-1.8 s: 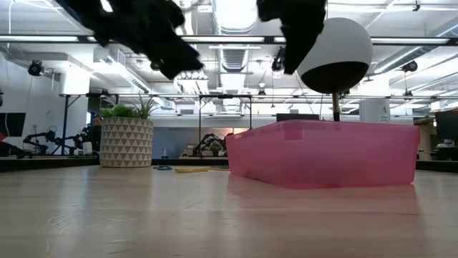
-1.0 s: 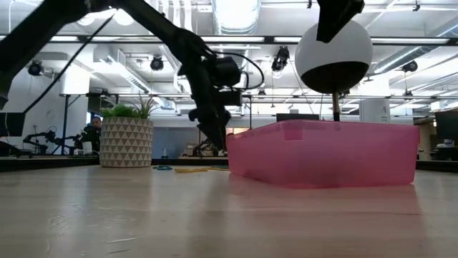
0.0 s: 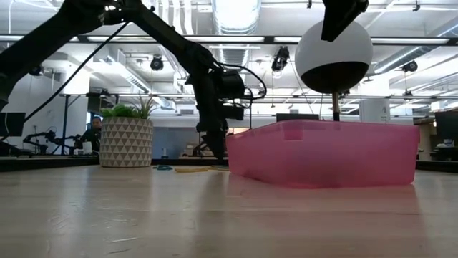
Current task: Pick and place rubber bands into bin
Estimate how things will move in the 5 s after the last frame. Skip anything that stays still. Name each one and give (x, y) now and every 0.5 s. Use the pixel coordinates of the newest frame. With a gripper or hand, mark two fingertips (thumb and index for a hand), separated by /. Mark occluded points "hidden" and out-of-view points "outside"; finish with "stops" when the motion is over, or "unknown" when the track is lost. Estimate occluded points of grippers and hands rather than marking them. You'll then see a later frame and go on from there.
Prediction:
small blue rubber band: (163, 168) (163, 168) (163, 168) (163, 168) (163, 168) (164, 166) (187, 151) (236, 123) (276, 100) hidden hidden
robot's left gripper: (223, 157)/(221, 159) (159, 162)/(157, 162) (160, 150)/(156, 152) (159, 161)/(153, 163) (164, 171)/(158, 172) (157, 180)/(157, 180) (201, 111)/(201, 111) (252, 42)/(252, 42) (273, 91)/(273, 91) (237, 94)/(231, 91) (186, 146)/(177, 147)
robot's right gripper: (324, 41)/(328, 43) (324, 42)/(327, 42) (322, 47)/(325, 45) (323, 53)/(325, 50) (323, 53)/(326, 51) (323, 53)/(326, 51) (322, 53)/(325, 51) (323, 53)/(326, 51) (324, 54)/(327, 51) (331, 64)/(332, 61) (331, 64)/(331, 60)

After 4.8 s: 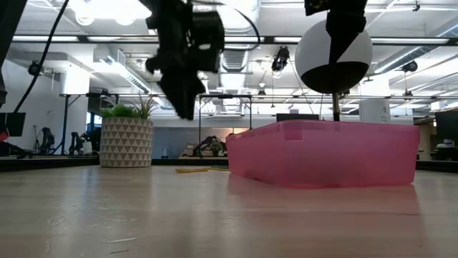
wide yellow rubber band: (192, 171) (192, 171) (190, 171) (185, 171) (230, 107) (258, 69) hidden hidden hidden hidden hidden
robot's left gripper: (192, 119)/(186, 117) (190, 156)/(182, 158) (183, 173)/(176, 174) (163, 184)/(163, 184) (218, 85)/(218, 85) (272, 74)/(272, 74) (268, 92)/(267, 82) (218, 137)/(210, 138) (226, 162)/(221, 164) (227, 166)/(223, 167) (219, 166)/(214, 168)

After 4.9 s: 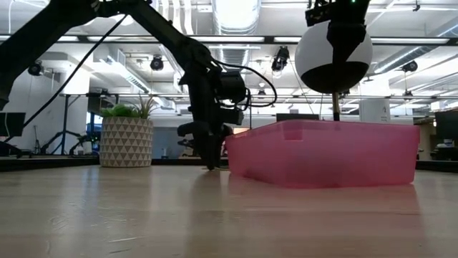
thin yellow rubber band: (217, 168) (217, 168) (217, 168) (217, 168) (217, 168) (217, 168) (217, 168) (216, 164) (215, 157) (214, 150) (280, 98)
robot's left gripper: (216, 167)/(211, 169) (222, 168)/(216, 170) (221, 168)/(216, 170) (217, 168)/(217, 169) (208, 150)/(208, 150) (213, 153)/(213, 153) (205, 163)/(203, 164) (207, 162)/(207, 163) (206, 172)/(206, 173) (215, 152)/(215, 152) (249, 57)/(249, 57)

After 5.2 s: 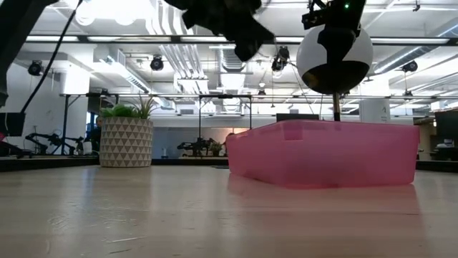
human hand: outside outside (20, 66)/(7, 7) (41, 143)/(4, 36) outside outside outside outside outside outside outside
robot's left gripper: (271, 34)/(271, 34) (263, 74)/(262, 68) (231, 129)/(228, 130) (217, 159)/(217, 160) (215, 168)/(215, 169) (213, 168)/(213, 168) (223, 110)/(223, 110) (229, 136)/(229, 136) (218, 161)/(214, 163) (211, 167)/(209, 168) (207, 170)/(205, 171)

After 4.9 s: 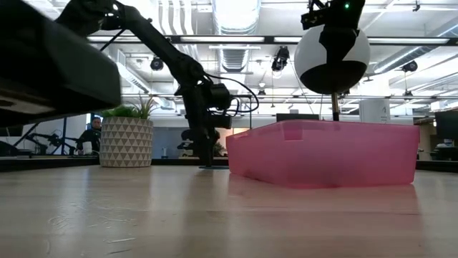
robot's left gripper: (208, 169)/(206, 170) (200, 171)/(200, 171) (191, 166)/(191, 166) (200, 166)/(200, 166) (201, 166)/(200, 166) (202, 171)/(200, 171) (189, 180)/(189, 180) (204, 147)/(204, 147) (206, 160)/(206, 160) (205, 167)/(203, 168) (198, 176)/(197, 177)

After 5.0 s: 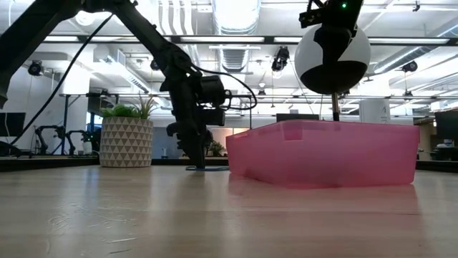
long dark blue rubber band: (208, 169) (207, 169) (206, 169) (205, 170) (204, 170) (203, 170) (201, 171) stops
robot's left gripper: (198, 176)/(197, 177) (196, 178)/(196, 178) (200, 145)/(200, 145) (198, 161)/(197, 161) (197, 170)/(195, 169) (193, 185)/(192, 185) (187, 184)/(187, 184) (213, 134)/(213, 134) (209, 167)/(206, 170) (213, 172)/(208, 176) (200, 190)/(200, 190)

